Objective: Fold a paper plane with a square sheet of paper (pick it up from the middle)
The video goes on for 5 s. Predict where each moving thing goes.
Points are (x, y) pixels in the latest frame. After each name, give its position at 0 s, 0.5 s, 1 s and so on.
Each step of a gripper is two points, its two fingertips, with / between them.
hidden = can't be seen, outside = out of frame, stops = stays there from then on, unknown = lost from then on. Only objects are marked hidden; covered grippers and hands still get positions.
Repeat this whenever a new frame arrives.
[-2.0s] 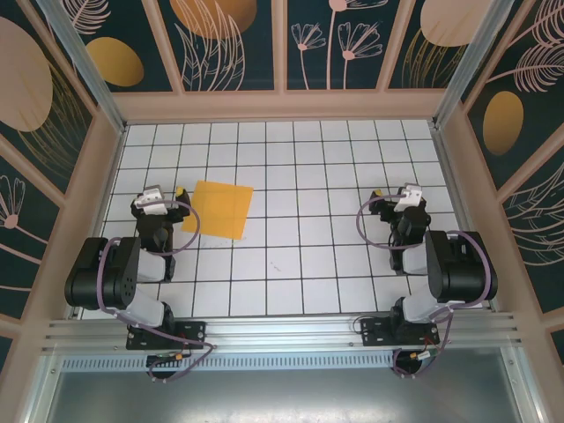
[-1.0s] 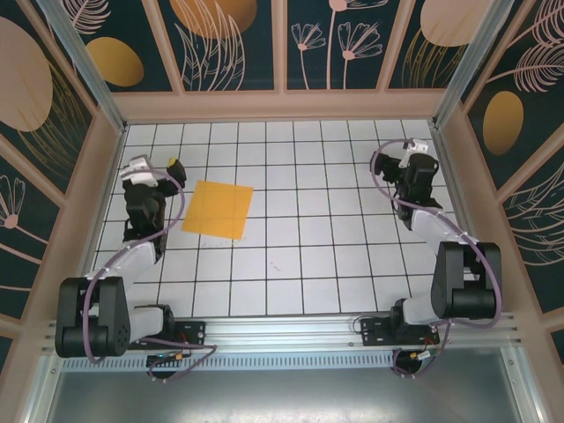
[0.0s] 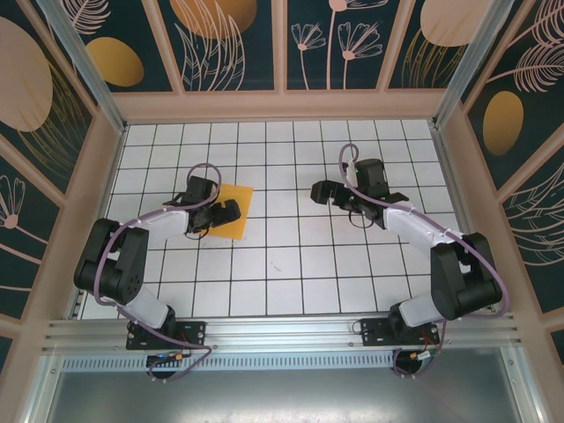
orange square paper sheet: (218, 209) (249, 213) (296, 218) stops
robot's left gripper: (208, 222)/(234, 213) (240, 227)/(265, 218) (291, 232)/(314, 223) (224, 211)/(248, 195) (212, 219)/(238, 205) (215, 223)/(240, 211) (217, 224)/(242, 211) (219, 225)/(243, 212) (221, 226)/(245, 213) (224, 227)/(249, 214) (226, 223)/(250, 210)
robot's right gripper: (314, 192)/(337, 197) (319, 197)/(344, 204) (334, 200)/(356, 210) (298, 200)/(323, 207) (283, 214)/(312, 218) (287, 216)/(309, 219) (285, 216)/(309, 217) (281, 209)/(310, 210) (283, 212)/(307, 212) (285, 209)/(302, 209) (282, 200)/(295, 204)

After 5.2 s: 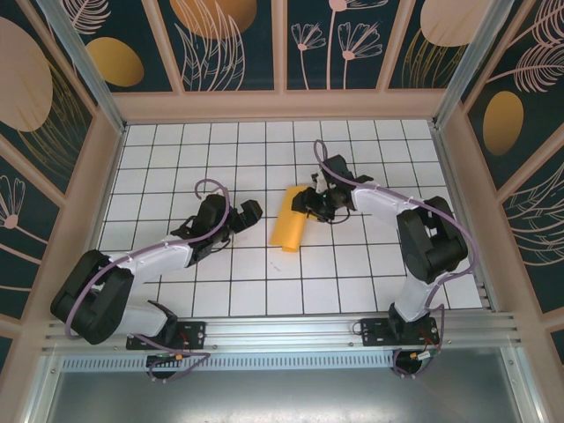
orange square paper sheet: (293, 219) (302, 224) (307, 229) stops
robot's left gripper: (234, 221)/(257, 209) (258, 212)/(277, 203) (270, 211)/(288, 204) (276, 215)/(292, 209) (278, 215)/(293, 210) (280, 216)/(293, 211) (282, 216)/(294, 211) (283, 215)/(294, 211) (286, 217)/(296, 213) (298, 217)/(304, 215) (303, 220)/(304, 219)
robot's right gripper: (293, 210)/(305, 215) (307, 214)/(325, 222) (319, 224)/(337, 232) stops

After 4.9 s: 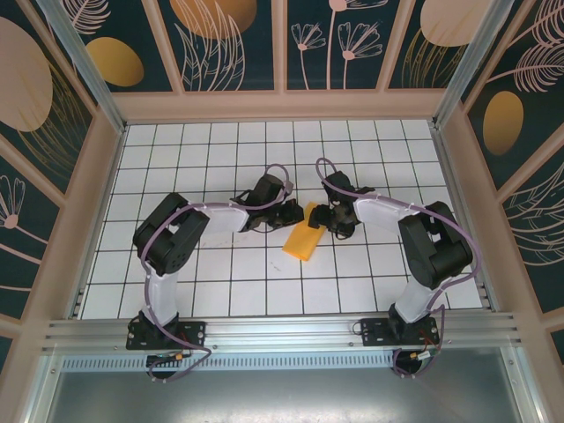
robot's right gripper: (315, 225)/(336, 231) (315, 225)/(336, 231) (314, 222)/(336, 228) (315, 220)/(320, 223) (313, 227)/(318, 230) (311, 226)/(316, 229) (311, 229)/(316, 232) (314, 234)/(319, 238) (315, 234)/(320, 238) (312, 227)/(318, 231) (314, 241)/(320, 245)

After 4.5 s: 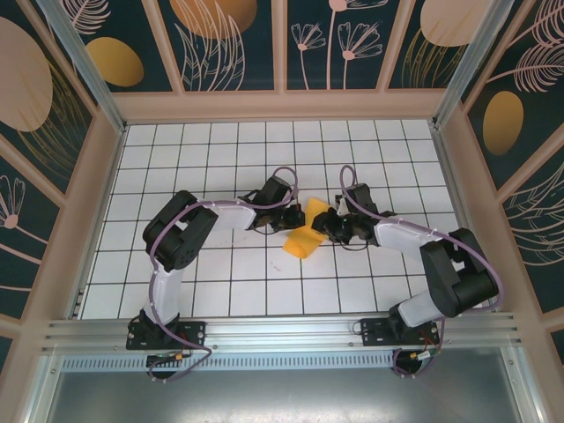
robot's right gripper: (312, 227)/(318, 231) (314, 241)/(320, 245) (310, 234)/(316, 238) (308, 243)/(314, 247) (304, 238)/(310, 242) (307, 249)/(312, 253) (300, 253)/(307, 256) (299, 249)/(305, 253) (301, 257)/(307, 261) (306, 238)/(312, 242) (312, 232)/(318, 236)

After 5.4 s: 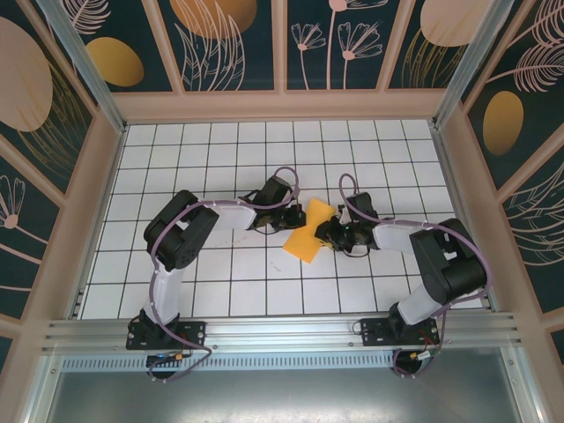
robot's right gripper: (316, 236)/(322, 241) (319, 221)/(325, 225) (320, 228)/(326, 232) (323, 213)/(329, 218) (325, 217)/(331, 222) (328, 211)/(334, 216) (329, 203)/(335, 208) (331, 208)/(336, 213) (332, 201)/(337, 207) (332, 211)/(338, 216) (329, 208)/(335, 215)

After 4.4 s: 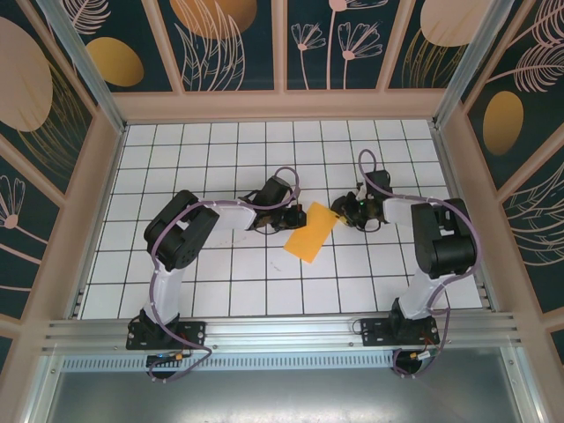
robot's right gripper: (332, 210)/(337, 215) (331, 208)/(336, 214) (328, 222)/(334, 229) (329, 208)/(334, 215) (329, 200)/(336, 207) (324, 215)/(330, 221) (328, 203)/(334, 210) (331, 207)/(337, 214) (332, 206)/(338, 213) (326, 206)/(332, 212) (321, 225)/(328, 232)

